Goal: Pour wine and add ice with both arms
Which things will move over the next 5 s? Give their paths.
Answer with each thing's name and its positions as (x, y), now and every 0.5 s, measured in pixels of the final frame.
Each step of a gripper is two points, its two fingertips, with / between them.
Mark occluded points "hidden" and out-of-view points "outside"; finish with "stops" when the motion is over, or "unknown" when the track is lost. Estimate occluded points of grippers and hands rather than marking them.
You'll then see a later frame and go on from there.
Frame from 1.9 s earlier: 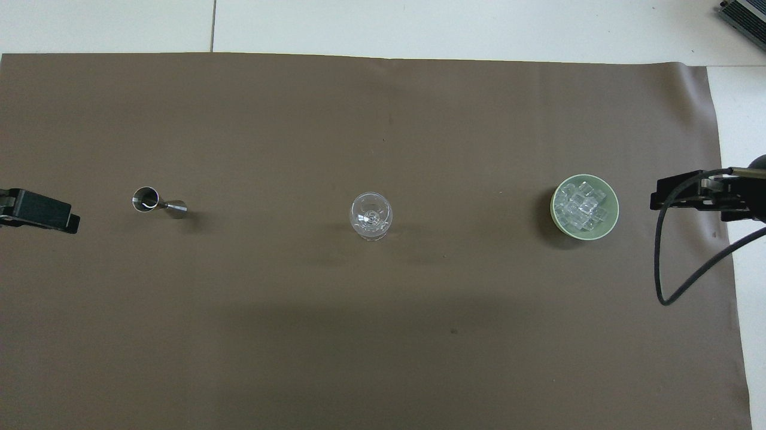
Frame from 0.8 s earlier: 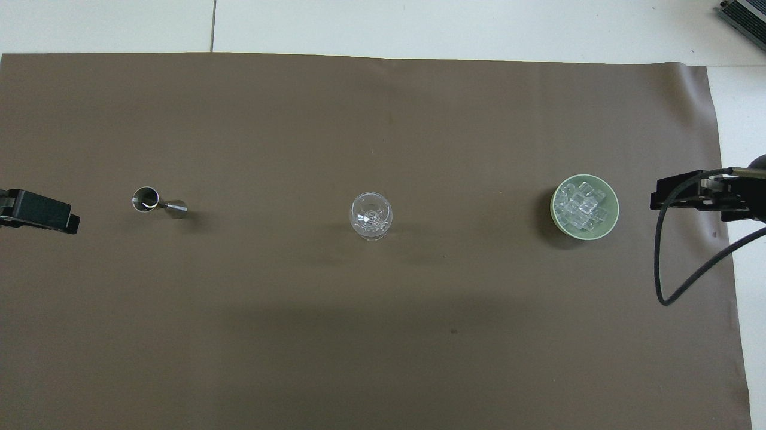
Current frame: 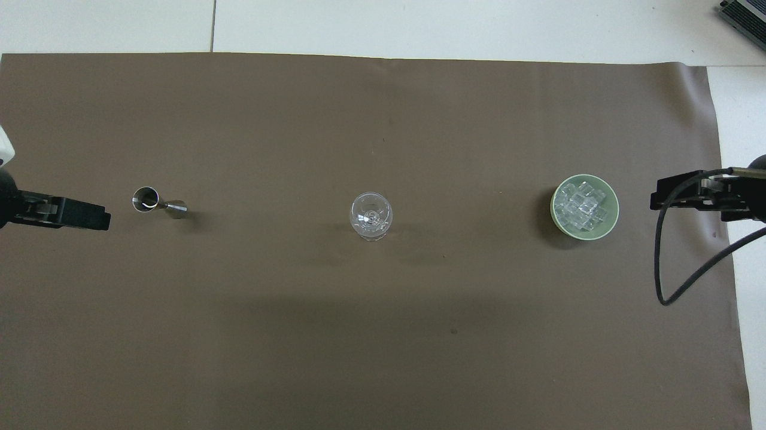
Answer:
robot's left gripper: (103, 221)/(37, 214) (102, 207)/(35, 200) (112, 197)/(48, 190) (123, 201)/(60, 195) (124, 193)/(62, 187) (133, 162)/(74, 157) (139, 146)/(84, 145) (124, 137)/(73, 146) (117, 136)/(74, 154) (124, 140)/(88, 169) (116, 151)/(89, 187)

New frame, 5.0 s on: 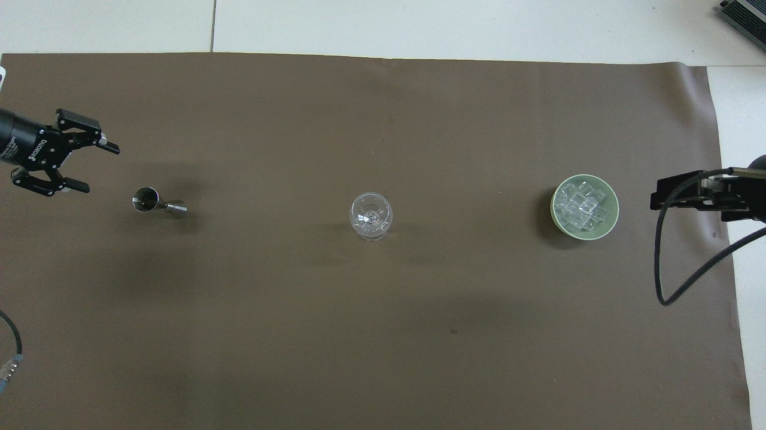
robot's left gripper: (116, 151)/(88, 187) (112, 159)/(91, 198) (112, 166)/(100, 208) (116, 172)/(110, 216) (122, 176)/(121, 219) (129, 177)/(131, 220) (141, 186)/(146, 227) (148, 190)/(155, 230) (152, 190)/(162, 231) (155, 190)/(166, 231) (160, 190)/(172, 231)

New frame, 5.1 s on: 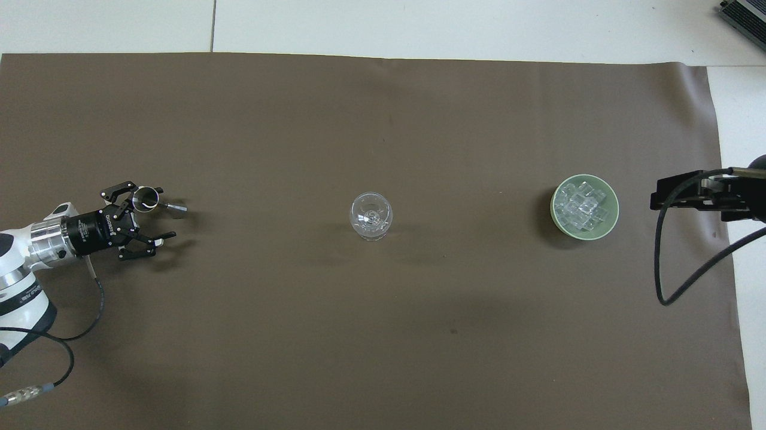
robot's left gripper: (161, 191)/(173, 231) (167, 189)/(179, 229) (171, 189)/(183, 229) (171, 190)/(183, 228) (168, 195)/(181, 231) (164, 194)/(178, 229) (170, 198)/(179, 221) (174, 204)/(177, 213) (167, 203)/(170, 212) (167, 195)/(170, 204) (178, 189)/(181, 198)

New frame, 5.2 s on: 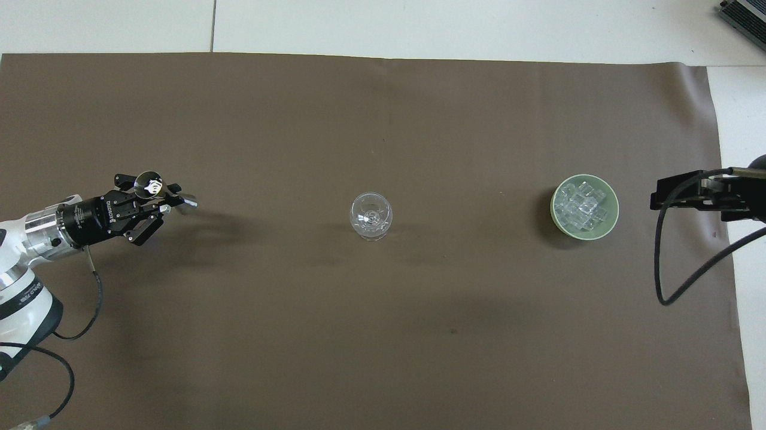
steel jigger: (165, 193) (181, 179) (203, 173) (244, 172) (289, 172) (317, 177) (325, 179) (334, 186) (343, 193) (343, 190) (342, 187)
robot's left gripper: (179, 187)/(181, 197) (193, 173)/(196, 183) (210, 168)/(212, 178) (256, 167)/(259, 178) (298, 167)/(301, 179) (326, 173)/(330, 185) (324, 172)/(328, 184) (334, 177)/(337, 189) (342, 181)/(345, 193) (339, 175)/(341, 186) (339, 169)/(340, 180)

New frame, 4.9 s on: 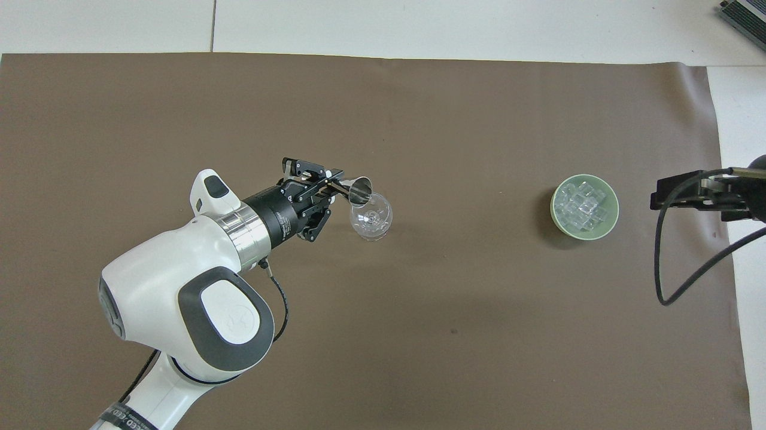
steel jigger: (342, 188) (340, 183) (339, 182) (337, 181) (334, 180) (336, 180) (339, 181) (339, 181) (341, 179) (337, 180) (313, 177)
robot's left gripper: (339, 170)/(340, 181) (335, 165)/(336, 175) (338, 166)/(337, 175) (339, 166)/(336, 175) (337, 165)/(333, 173) (339, 166)/(335, 173) (342, 167)/(338, 174) (343, 167)/(338, 173) (346, 165)/(341, 172) (341, 165)/(339, 174) (309, 159)/(308, 169)
robot's right gripper: (722, 212)/(656, 202) (722, 212)/(656, 202) (722, 212)/(656, 202) (722, 212)/(656, 202) (722, 212)/(656, 202) (722, 212)/(656, 202) (722, 212)/(656, 202) (723, 212)/(657, 201) (724, 213)/(658, 202) (705, 213)/(642, 207) (672, 204)/(616, 200)

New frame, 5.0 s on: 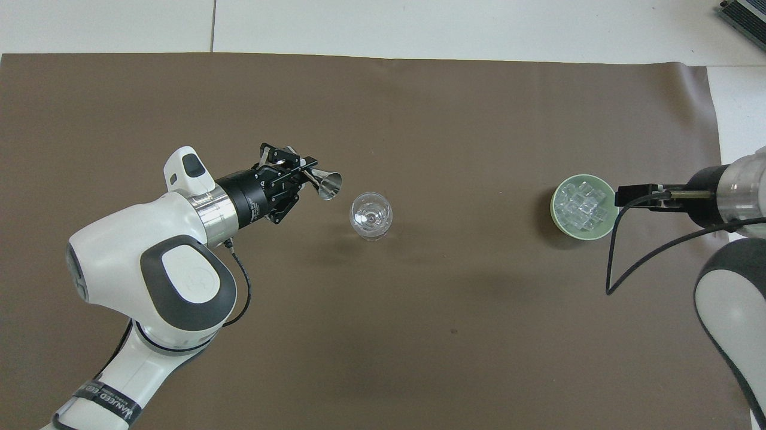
steel jigger: (315, 177) (273, 176) (224, 181) (185, 192) (175, 199) (166, 198) (163, 195) (149, 202) (151, 198) (160, 200) (162, 201)
clear ice cube: (578, 219) (578, 219) (578, 219) (578, 219) (578, 219) (578, 219) (578, 219) (578, 219) (584, 213) (590, 204) (591, 199)
robot's left gripper: (310, 159)/(310, 169) (271, 161)/(272, 171) (227, 167)/(229, 178) (192, 181)/(194, 192) (186, 191)/(188, 201) (175, 191)/(178, 201) (172, 187)/(177, 196) (158, 195)/(163, 203) (161, 189)/(165, 197) (170, 193)/(174, 201) (173, 194)/(178, 202)
robot's right gripper: (673, 203)/(617, 200) (646, 202)/(594, 203) (629, 200)/(582, 206) (613, 203)/(570, 211) (609, 205)/(574, 214) (600, 208)/(577, 214) (596, 209)/(579, 213) (593, 210)/(581, 213) (600, 209)/(587, 211) (605, 204)/(592, 206) (601, 201)/(587, 202)

